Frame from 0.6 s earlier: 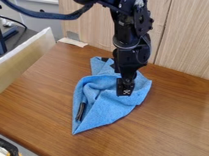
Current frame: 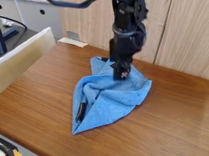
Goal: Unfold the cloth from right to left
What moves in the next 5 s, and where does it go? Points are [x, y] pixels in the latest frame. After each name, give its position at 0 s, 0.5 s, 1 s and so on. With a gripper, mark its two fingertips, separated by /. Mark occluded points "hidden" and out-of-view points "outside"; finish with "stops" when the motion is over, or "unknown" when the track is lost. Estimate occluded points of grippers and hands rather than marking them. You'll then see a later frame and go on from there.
blue cloth: [107, 94] [107, 94] [107, 94] [107, 94] [107, 94] [107, 93] [105, 91] [93, 89] [89, 89] stops
black robot gripper: [120, 80]/[114, 64] [120, 82]/[114, 68] [121, 84]/[114, 71] [121, 85]/[115, 75] [120, 83]/[117, 80] [107, 72]/[104, 70] [71, 65]/[68, 63] [46, 75]/[41, 74] [39, 90]/[34, 90] [42, 90]/[32, 83] [44, 90]/[30, 80]

